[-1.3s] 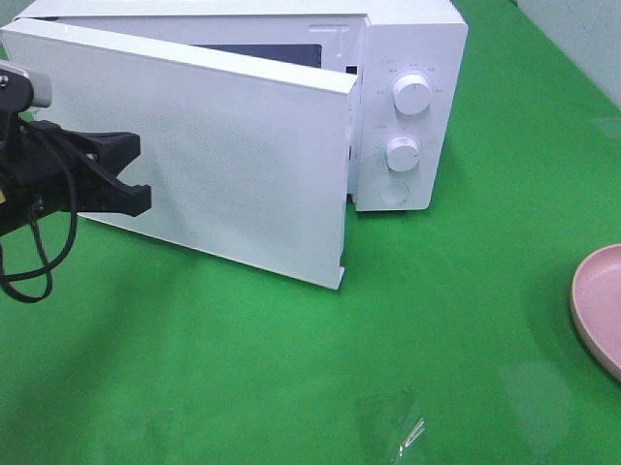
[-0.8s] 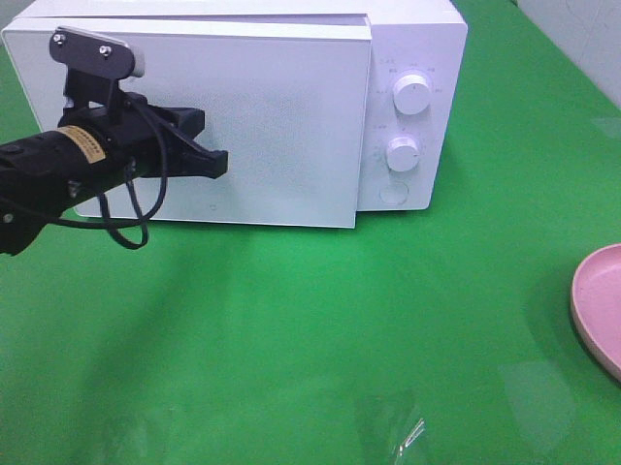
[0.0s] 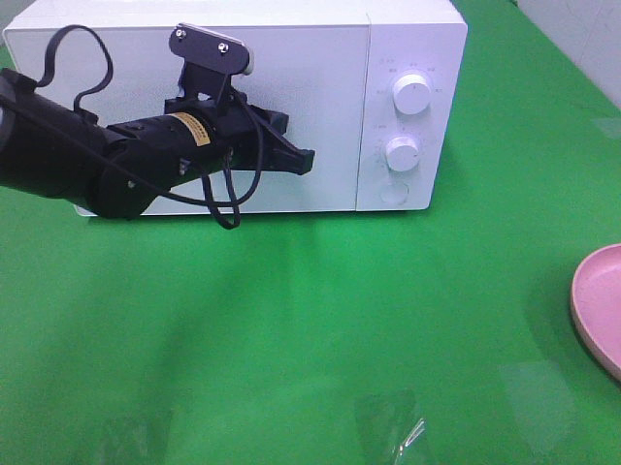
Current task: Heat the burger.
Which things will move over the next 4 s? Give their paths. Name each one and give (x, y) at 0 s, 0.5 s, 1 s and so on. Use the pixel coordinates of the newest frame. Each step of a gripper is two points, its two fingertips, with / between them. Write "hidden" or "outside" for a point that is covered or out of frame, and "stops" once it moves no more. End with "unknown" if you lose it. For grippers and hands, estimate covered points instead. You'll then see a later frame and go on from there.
black robot gripper: (287, 122)/(312, 161) (291, 120)/(322, 149) (303, 190)/(315, 225) (241, 232)/(238, 290) (169, 209)/(169, 279) outside outside outside outside

